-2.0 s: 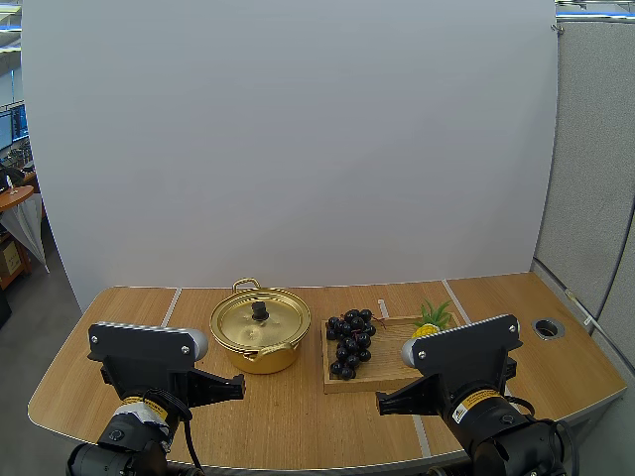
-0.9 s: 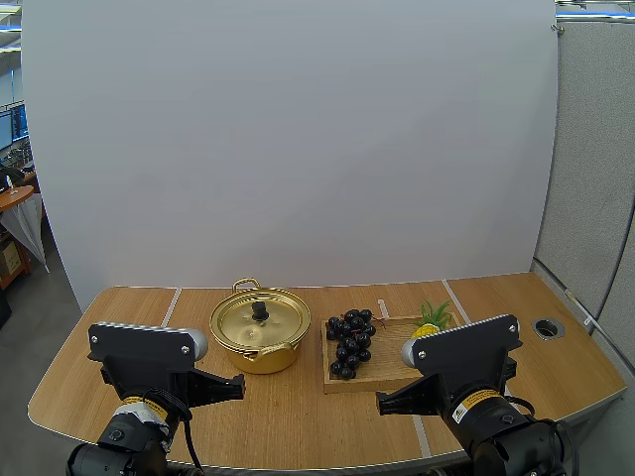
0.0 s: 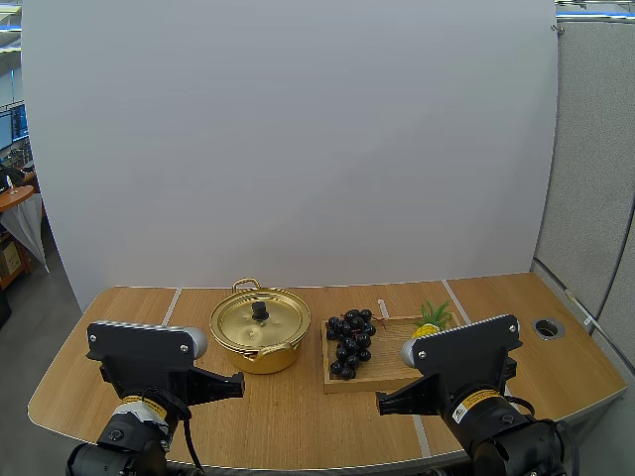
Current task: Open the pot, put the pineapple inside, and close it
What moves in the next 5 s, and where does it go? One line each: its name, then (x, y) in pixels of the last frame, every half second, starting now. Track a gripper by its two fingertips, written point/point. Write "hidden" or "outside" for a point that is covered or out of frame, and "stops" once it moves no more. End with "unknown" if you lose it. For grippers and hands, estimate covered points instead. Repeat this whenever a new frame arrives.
gold pot lid with black knob: (260, 319) (260, 319) (260, 319) (260, 319) (260, 319) (260, 319) (260, 319) (260, 319) (258, 294) (254, 231) (250, 168)
left gripper: (178, 357)/(182, 357) (147, 270)/(152, 270) (121, 181)/(127, 181) (148, 208)/(153, 207) (168, 235)/(191, 236) (185, 249)/(230, 249) (229, 273)/(263, 270) (245, 291)/(275, 288) (247, 281)/(273, 281) (244, 218)/(265, 219) (241, 154)/(257, 158)
right gripper: (435, 364)/(439, 363) (450, 281)/(455, 280) (461, 217)/(467, 217) (445, 250)/(450, 250) (419, 276)/(444, 274) (402, 276)/(459, 272) stops

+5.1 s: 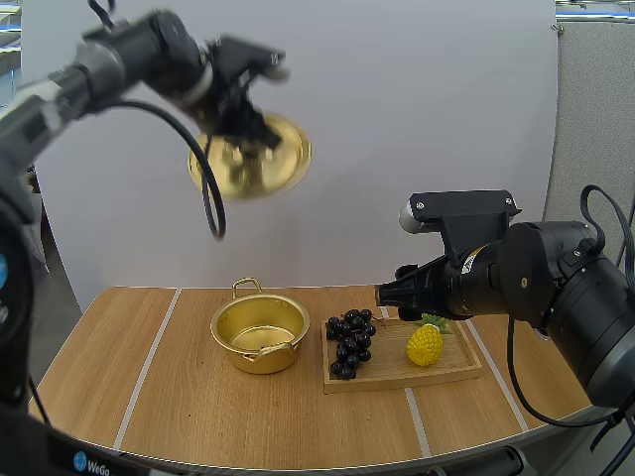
yellow toy pineapple: (427, 337) (427, 337) (427, 337) (427, 337) (427, 337) (427, 337) (427, 337) (427, 337) (427, 337) (425, 337) (424, 323)
right gripper: (402, 276)/(459, 272) (402, 274)/(459, 272) (402, 272)/(459, 272) (408, 278)/(464, 284) (412, 294)/(462, 304) (410, 306)/(456, 319) (408, 317)/(449, 334) (406, 331)/(446, 348) (404, 342)/(443, 359) (404, 342)/(439, 358) (405, 329)/(440, 343)

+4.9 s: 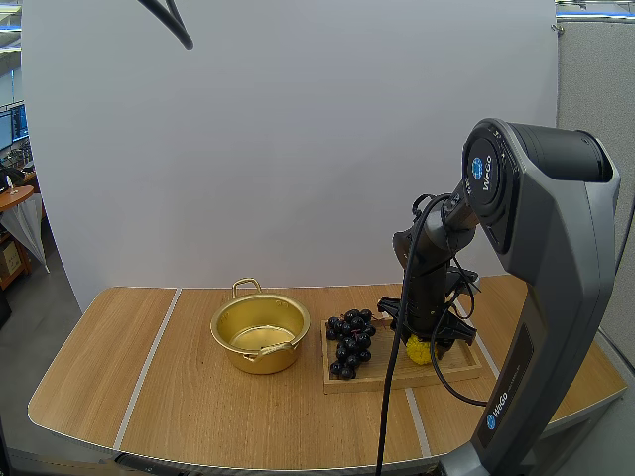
yellow toy pineapple: (425, 336) (424, 272) (374, 187) (410, 180) (367, 186) (327, 198) (301, 238) (275, 278) (261, 307) (262, 318) (264, 330)
right gripper: (405, 342)/(439, 357) (404, 278)/(443, 286) (357, 192)/(402, 189) (391, 182)/(439, 188) (350, 193)/(395, 191) (313, 211)/(354, 201) (288, 253)/(325, 241) (264, 295)/(296, 281) (249, 324)/(280, 309) (249, 333)/(284, 317) (249, 341)/(288, 325)

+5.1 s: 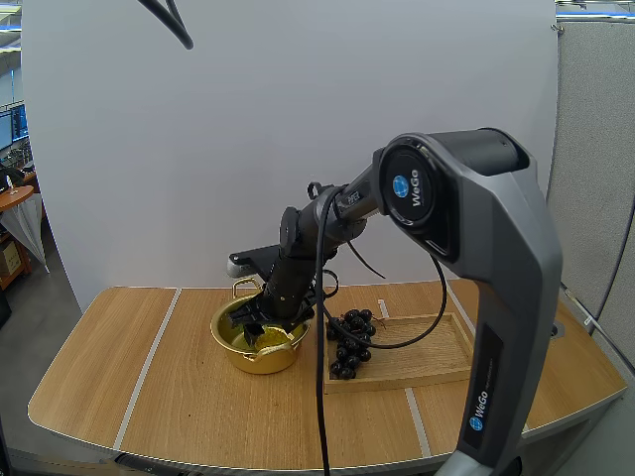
gold pot lid with black knob: hidden hidden hidden hidden hidden hidden hidden (209, 4) (225, 34) (233, 148) (239, 237)
left gripper: outside outside outside outside outside outside outside outside (214, 17)/(231, 22) (223, 133)/(239, 139) (231, 225)/(246, 230)
right gripper: (249, 343)/(289, 326) (239, 263)/(291, 245) (300, 171)/(355, 130) (359, 218)/(426, 163) (418, 265)/(497, 197) (431, 275)/(514, 205) (432, 274)/(515, 205) (437, 277)/(515, 212) (427, 301)/(494, 241) (421, 319)/(480, 261) (421, 319)/(480, 261)

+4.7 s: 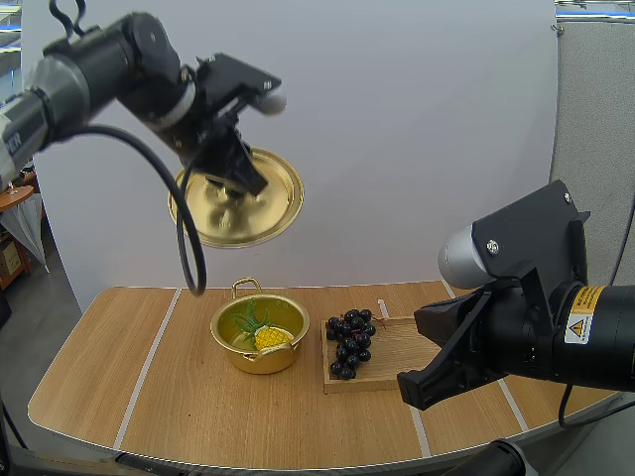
gold pot lid with black knob: (236, 197) (241, 263) (252, 298) (253, 300) (257, 308) (260, 318) stops
left gripper: (227, 184)/(242, 190) (233, 252)/(248, 257) (245, 287)/(258, 292) (246, 289)/(259, 294) (251, 297)/(263, 302) (253, 307)/(266, 312) (249, 306)/(272, 312) (243, 269)/(277, 276) (219, 187)/(273, 203) (183, 148)/(258, 174) (134, 170)/(230, 203)
right gripper: (421, 319)/(480, 261) (421, 319)/(480, 261) (421, 319)/(480, 261) (421, 319)/(480, 261) (422, 319)/(480, 261) (422, 319)/(480, 261) (423, 319)/(480, 261) (423, 319)/(480, 261) (423, 319)/(480, 261) (425, 318)/(484, 265) (431, 315)/(494, 276)

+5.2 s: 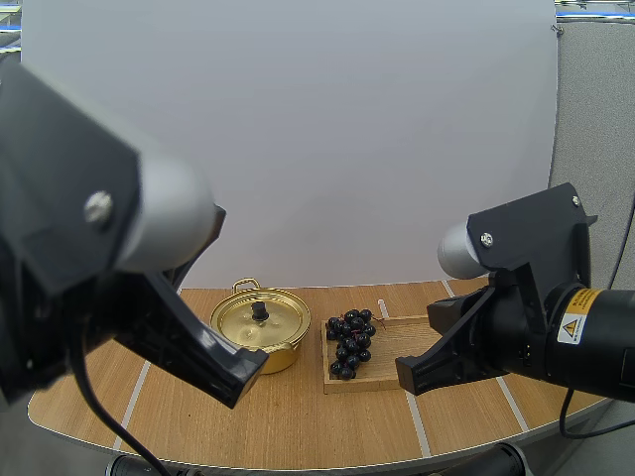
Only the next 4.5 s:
left gripper: (114, 178)/(218, 215) (65, 205)/(152, 209) (114, 296)/(171, 299) (139, 332)/(186, 336) (153, 353)/(194, 355) (159, 362)/(198, 364) stops
right gripper: (434, 314)/(498, 281) (457, 264)/(531, 254) (440, 301)/(494, 300) (435, 337)/(483, 334) (434, 353)/(478, 349) (434, 356)/(478, 351) (429, 364)/(471, 358) (429, 364)/(471, 358) (423, 366)/(465, 358) (423, 366)/(465, 358)

